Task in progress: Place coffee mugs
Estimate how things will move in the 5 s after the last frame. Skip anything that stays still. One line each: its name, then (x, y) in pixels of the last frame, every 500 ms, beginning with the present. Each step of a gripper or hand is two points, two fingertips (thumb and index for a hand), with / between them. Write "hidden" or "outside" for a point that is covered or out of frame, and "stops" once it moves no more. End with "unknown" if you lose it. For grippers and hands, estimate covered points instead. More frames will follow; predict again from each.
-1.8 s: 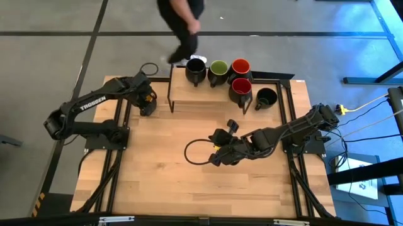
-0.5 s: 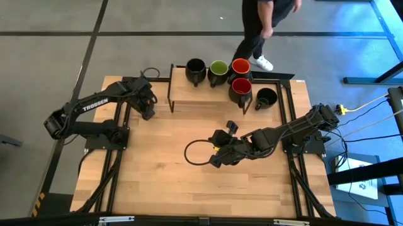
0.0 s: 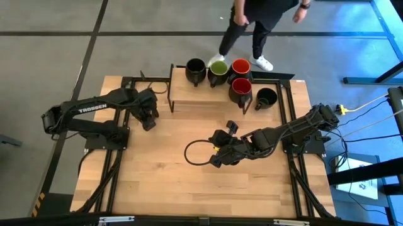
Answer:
black mug with yellow interior: (144, 111) (149, 121) (161, 130) (171, 134) (172, 134) stops
hand on the left: (248, 23)/(243, 25) (221, 19)/(217, 22) (204, 14)/(202, 18) (185, 23)/(184, 27) (177, 27)/(174, 31) (168, 30)/(165, 34) (160, 32)/(157, 36) (157, 27)/(153, 31) (153, 23)/(149, 26) (146, 19)/(143, 23) (127, 20)/(125, 24)
hand on the right: (294, 18)/(296, 23) (247, 14)/(250, 20) (230, 33)/(234, 37) (204, 49)/(208, 54) (199, 40)/(203, 45) (194, 31)/(197, 36) (190, 24)/(192, 29) (188, 23)/(191, 28) (187, 22)/(189, 27) (183, 23)/(185, 28) (166, 34)/(171, 39)
robot's left gripper: (149, 119)/(150, 119) (154, 128)/(154, 128) (166, 137)/(166, 137) (172, 141)/(172, 141) (174, 141)/(174, 142) (174, 141)/(175, 142) (174, 139)/(175, 143) (166, 132)/(166, 137) (148, 127)/(147, 132) (138, 123)/(137, 128) (138, 123)/(137, 128)
robot's right gripper: (209, 140)/(209, 140) (209, 143)/(209, 142) (210, 145)/(214, 138) (211, 146)/(215, 138) (212, 147)/(216, 139) (212, 146)/(216, 138) (211, 145)/(217, 137) (203, 149)/(209, 138) (182, 163)/(188, 153) (165, 169)/(172, 160) (164, 158)/(171, 150)

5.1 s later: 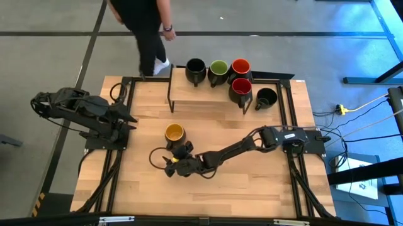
black mug with yellow interior: (175, 135) (175, 134) (173, 131) (172, 135) (165, 144) (167, 146) (169, 144) (171, 138) stops
hand on the left: (123, 21)/(122, 24) outside (60, 46)/(58, 49) (35, 75)/(31, 78) outside outside outside (16, 126)/(15, 133) (43, 101)/(41, 108) (89, 85)/(87, 92) (136, 69)/(132, 75)
hand on the right: (163, 36)/(168, 41) (121, 62)/(127, 67) (108, 75)/(116, 78) (50, 84)/(57, 88) (92, 94)/(98, 93) (71, 95)/(78, 96) (57, 90)/(64, 89) (31, 88)/(39, 89) (54, 51)/(61, 53) outside outside
robot's right gripper: (163, 157)/(170, 148) (161, 150)/(168, 143) (164, 145)/(165, 144) (162, 151)/(163, 151) (158, 161)/(158, 161) (159, 161)/(160, 159) (163, 162)/(167, 157) (176, 147)/(181, 142) (167, 160)/(172, 155) (168, 154)/(173, 150) (171, 152)/(176, 148)

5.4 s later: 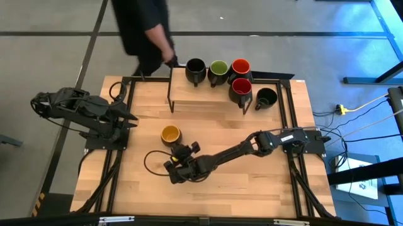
black mug with yellow interior: (171, 136) (170, 135) (172, 138) (181, 140) (192, 135) (203, 125) (211, 114) (215, 101) (216, 94) (217, 91) (217, 90)
hand on the left: (173, 56)/(169, 62) (215, 52)/(210, 57) (269, 49)/(264, 54) (309, 49)/(303, 54) (328, 46)/(321, 50) (340, 33)/(333, 38) (348, 26)/(341, 31) outside outside outside (201, 2)/(198, 6)
hand on the right: outside outside outside outside (382, 4)/(387, 7) outside outside outside outside (251, 39)/(251, 45) (251, 34)/(254, 42)
robot's right gripper: (171, 148)/(177, 145) (172, 146)/(173, 145) (173, 151)/(174, 150) (184, 153)/(186, 152) (188, 150)/(190, 149) (200, 143)/(202, 142) (207, 122)/(209, 122) (210, 107)/(212, 107) (211, 105)/(213, 105) (212, 102)/(214, 102) (211, 102)/(216, 102)

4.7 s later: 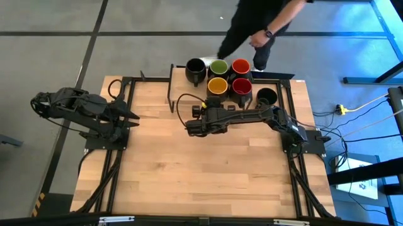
hand on the left: outside (201, 2)/(198, 6) (201, 5)/(200, 10) (214, 0)/(212, 3) outside outside outside outside outside outside outside
hand on the right: (251, 39)/(251, 45) (252, 31)/(256, 40) (242, 24)/(245, 31) (260, 23)/(262, 28) (259, 16)/(266, 21) (234, 13)/(237, 18) (222, 23)/(226, 28) (232, 34)/(235, 40) (237, 43)/(240, 49) (234, 47)/(236, 52) (230, 50)/(232, 56)
robot's left gripper: (140, 119)/(140, 125) (140, 120)/(140, 125) (140, 120)/(140, 125) (140, 119)/(140, 125) (141, 120)/(141, 125) (143, 116)/(143, 121) (143, 111)/(144, 116) stops
robot's right gripper: (212, 102)/(215, 102) (210, 102)/(217, 102) (209, 104)/(219, 103) (212, 114)/(223, 111) (232, 125)/(242, 123) (260, 113)/(269, 114) (271, 102)/(277, 107) (271, 98)/(276, 104) (272, 101)/(276, 108) (268, 102)/(273, 107) (272, 104)/(273, 105)

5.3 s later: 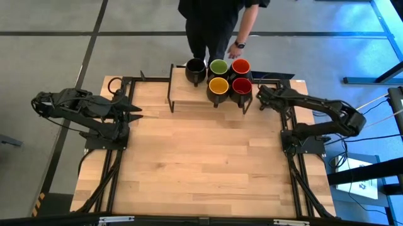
small black mug: (268, 99) (266, 107) (257, 119) (240, 133) (228, 142) (217, 152) stops
hand on the left: outside outside outside outside outside outside (251, 0)/(252, 3) (249, 4)/(254, 9) (248, 3)/(254, 9) (248, 3)/(253, 8) (258, 1)/(262, 5)
hand on the right: (228, 52)/(230, 58) (235, 49)/(237, 54) (239, 38)/(242, 44) (246, 24)/(248, 29) (259, 17)/(261, 22) (271, 10)/(273, 14) (276, 24)/(278, 30) (268, 33)/(271, 36) (266, 31)/(268, 34) (264, 29)/(266, 32) (268, 22)/(270, 26)
robot's left gripper: (143, 111)/(144, 116) (143, 111)/(144, 116) (143, 111)/(144, 116) (143, 111)/(144, 116) (143, 111)/(144, 116) (145, 110)/(146, 115) (155, 116)/(156, 121) (175, 96)/(178, 101) (198, 86)/(200, 90) (199, 80)/(201, 85) (201, 83)/(202, 88)
robot's right gripper: (277, 104)/(277, 104) (278, 106)/(278, 106) (263, 116)/(263, 116) (244, 133)/(244, 133) (226, 146)/(226, 146) (223, 148)/(224, 148) (222, 149)/(228, 145) (226, 141)/(233, 136) (238, 135)/(245, 130) stops

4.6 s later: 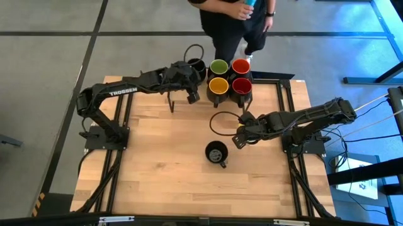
hand on the left: (247, 3)/(253, 8) (261, 1)/(264, 4) outside outside outside outside outside outside outside outside outside
hand on the right: (264, 28)/(265, 32) (269, 20)/(271, 24) outside (262, 9)/(264, 13) outside outside (231, 14)/(234, 19) (269, 36)/(271, 41) (268, 37)/(270, 42) (267, 37)/(268, 43) (265, 38)/(267, 44)
robot's left gripper: (199, 79)/(201, 84) (201, 84)/(202, 89) (197, 84)/(198, 89) (194, 85)/(195, 90) (178, 66)/(181, 70) (181, 62)/(184, 66) (184, 64)/(187, 68) (179, 68)/(182, 72) (191, 80)/(193, 84) (189, 77)/(193, 82) (191, 77)/(196, 82)

